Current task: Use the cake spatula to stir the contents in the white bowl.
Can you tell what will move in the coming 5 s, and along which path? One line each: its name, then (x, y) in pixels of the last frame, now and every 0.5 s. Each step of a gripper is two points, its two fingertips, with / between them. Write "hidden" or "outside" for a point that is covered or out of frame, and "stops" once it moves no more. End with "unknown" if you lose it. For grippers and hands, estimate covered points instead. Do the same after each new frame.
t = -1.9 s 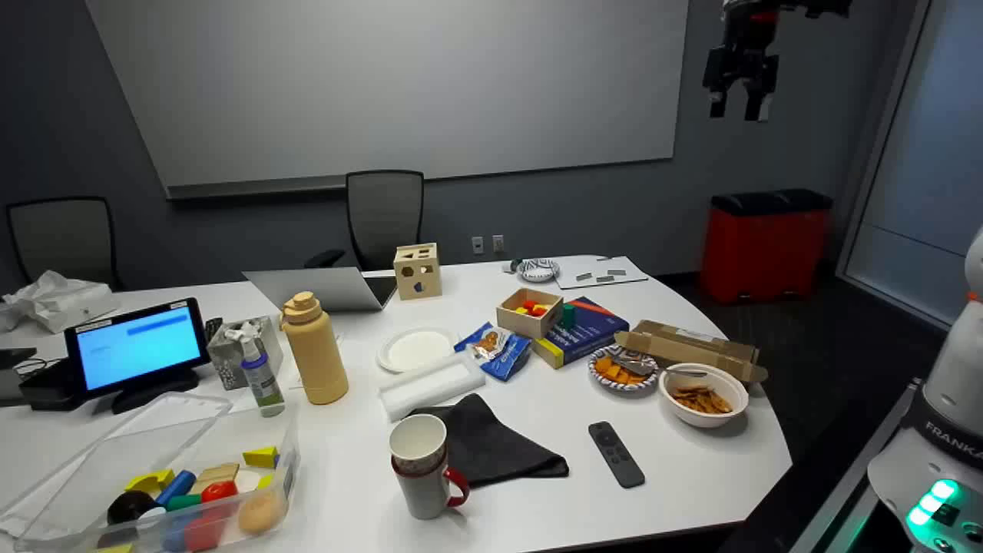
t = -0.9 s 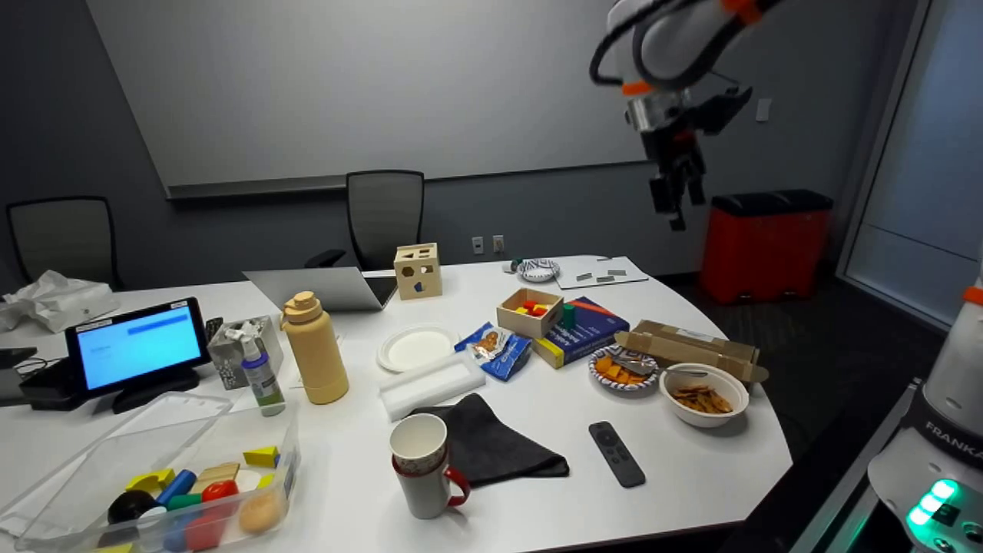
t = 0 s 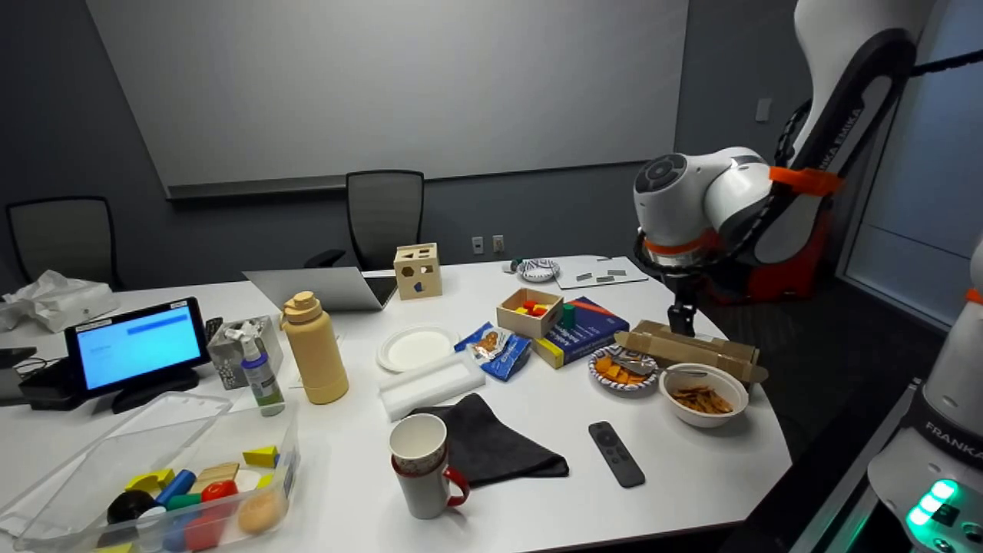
metal cake spatula: (657, 369) (657, 369) (657, 369) (657, 369) (657, 369) (657, 369) (657, 366) (654, 361) (650, 356) (662, 352) (697, 349)
gripper: (701, 297)/(689, 333) (717, 326)/(704, 364) (715, 342)/(699, 379) (700, 349)/(683, 385) (698, 353)/(682, 389) (701, 357)/(687, 387) (697, 371)/(693, 380) (691, 374)/(691, 375) (692, 377)/(691, 378) (685, 363)/(684, 364) (731, 338)/(730, 339)

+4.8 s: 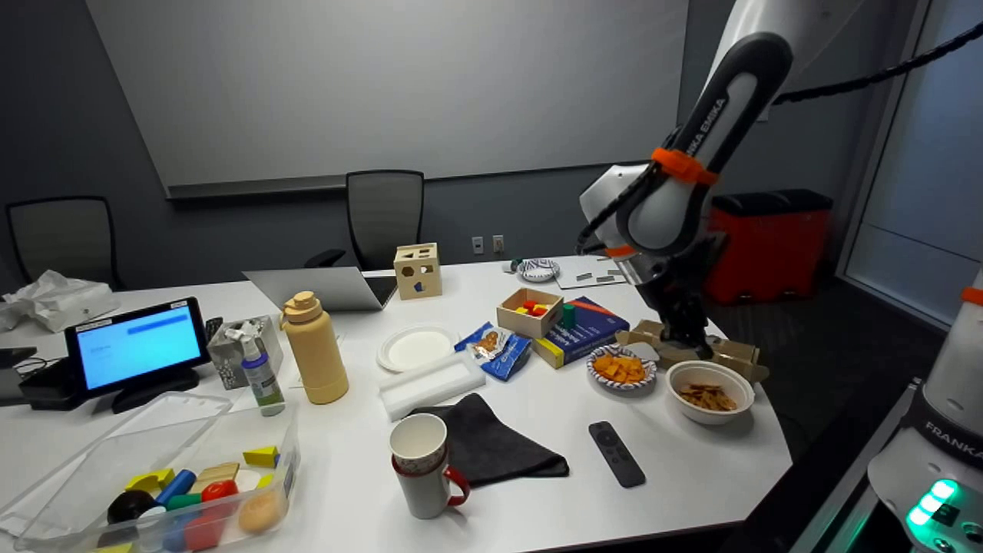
metal cake spatula: (680, 350) (723, 347) (765, 344) (755, 365) (745, 386) (743, 371) (748, 358) (740, 355) (739, 365) (745, 367) (735, 356)
gripper: (707, 356)/(706, 357) (774, 312)/(773, 313) (818, 337)/(818, 337) (810, 373)/(809, 374) (788, 383)/(787, 384) (790, 362)/(790, 363) (786, 345)/(786, 345) (793, 352)/(793, 353) (787, 364)/(786, 364) (791, 370)/(790, 371) (778, 349)/(777, 349)

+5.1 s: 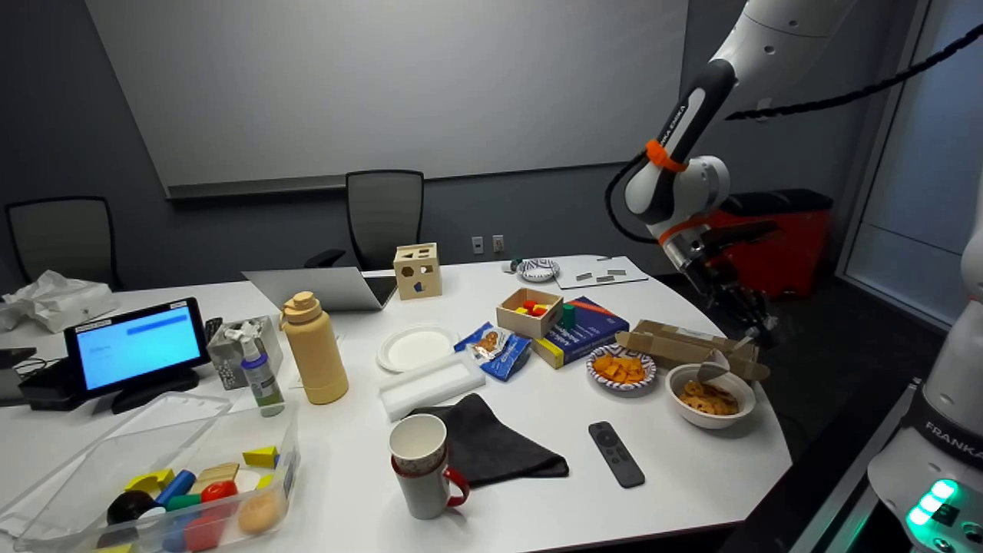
metal cake spatula: (731, 352) (745, 362) (742, 369) (729, 366) (717, 361) (728, 369) (736, 369) (744, 370) (748, 368) stops
white bowl with crackers: (710, 396) (710, 396) (699, 393) (691, 390) (690, 389) (691, 388) (697, 387) (704, 386) stops
gripper: (775, 347)/(774, 347) (785, 359)/(784, 359) (790, 372)/(789, 373) (767, 366)/(766, 367) (758, 358)/(757, 358) (765, 374)/(765, 375) (803, 366)/(802, 367) (796, 370)/(796, 370) (783, 367)/(782, 368) (787, 351)/(786, 351) (789, 362)/(788, 362)

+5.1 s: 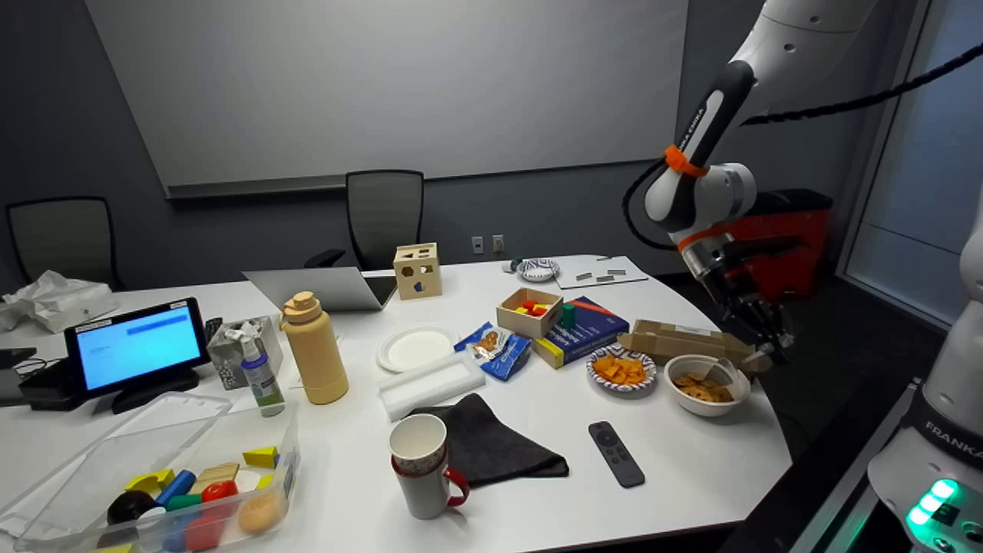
gripper: (788, 364)/(787, 364) (785, 392)/(784, 392) (779, 388)/(778, 388) (789, 366)/(788, 367) (806, 362)/(805, 363) (799, 359)/(798, 360) (793, 387)/(792, 387) (794, 391)/(793, 392) (772, 382)/(771, 383) (779, 375)/(778, 376) (798, 361)/(798, 362)

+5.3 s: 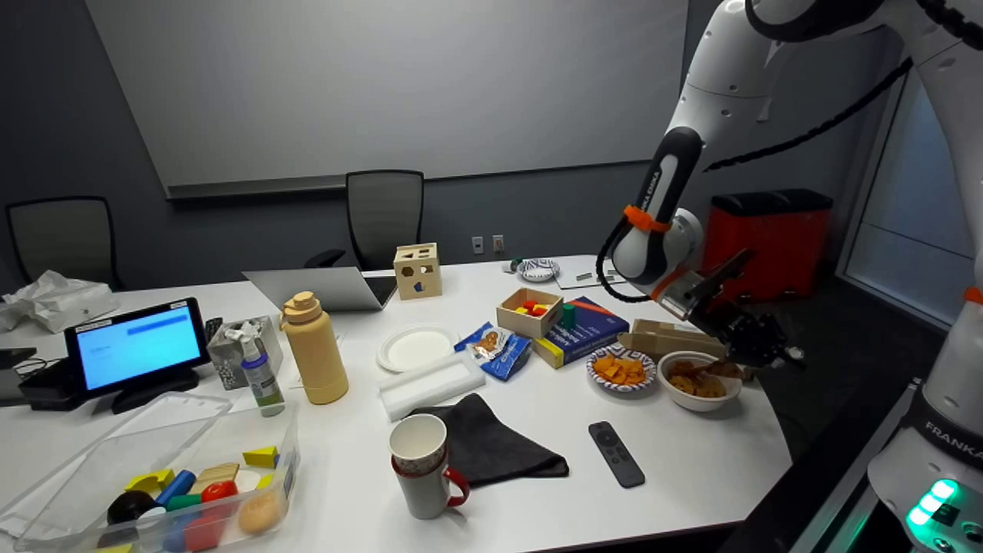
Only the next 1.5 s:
metal cake spatula: (748, 366) (743, 372) (739, 378) (734, 384)
gripper: (803, 370)/(803, 371) (789, 387)/(788, 388) (781, 386)/(775, 396) (780, 375)/(763, 405)

